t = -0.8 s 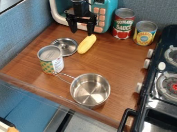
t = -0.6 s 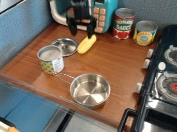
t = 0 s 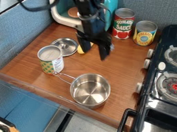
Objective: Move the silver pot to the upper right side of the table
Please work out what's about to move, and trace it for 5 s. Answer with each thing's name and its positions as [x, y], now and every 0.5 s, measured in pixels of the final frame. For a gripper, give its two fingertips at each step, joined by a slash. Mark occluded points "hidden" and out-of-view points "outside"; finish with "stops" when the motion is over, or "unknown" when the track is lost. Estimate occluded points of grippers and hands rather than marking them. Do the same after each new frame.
silver pot with wire handle: [89, 90] [89, 90] [92, 90] [93, 89] [94, 89] [94, 89] [94, 88] [95, 83] [106, 73] [116, 59] [117, 54]
black robot gripper: [86, 52]/[103, 60] [94, 85]/[110, 99] [99, 98]/[108, 108] [109, 88]/[113, 92] [114, 79]/[119, 82] [109, 87]/[118, 93] [105, 93]/[117, 100] [107, 94]/[112, 99] [120, 84]/[125, 88] [128, 67]/[132, 71] [129, 63]/[133, 66]

